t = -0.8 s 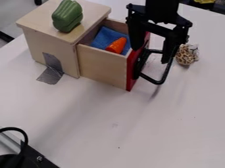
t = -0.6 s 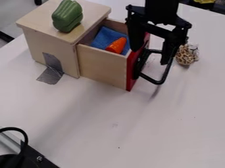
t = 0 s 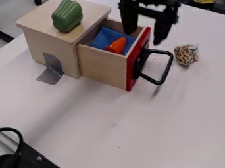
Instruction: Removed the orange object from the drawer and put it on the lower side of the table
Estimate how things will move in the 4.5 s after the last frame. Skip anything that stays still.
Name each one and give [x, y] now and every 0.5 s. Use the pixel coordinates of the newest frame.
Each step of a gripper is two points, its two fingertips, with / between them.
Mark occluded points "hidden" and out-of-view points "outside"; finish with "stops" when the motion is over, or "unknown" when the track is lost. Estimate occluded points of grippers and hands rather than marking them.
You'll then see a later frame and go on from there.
orange toy carrot: [116, 46] [116, 46] [116, 46] [116, 47] [114, 36] [95, 47] [65, 73] [43, 96] [49, 105] [53, 112]
black robot gripper: [129, 34]/[156, 45] [105, 16]/[131, 25] [100, 40]/[125, 49] [101, 53]/[122, 60] [101, 44]/[119, 49] [81, 55]/[99, 61] [49, 82]/[67, 90] [24, 105]/[42, 115] [29, 110]/[49, 122] [34, 114]/[54, 128]

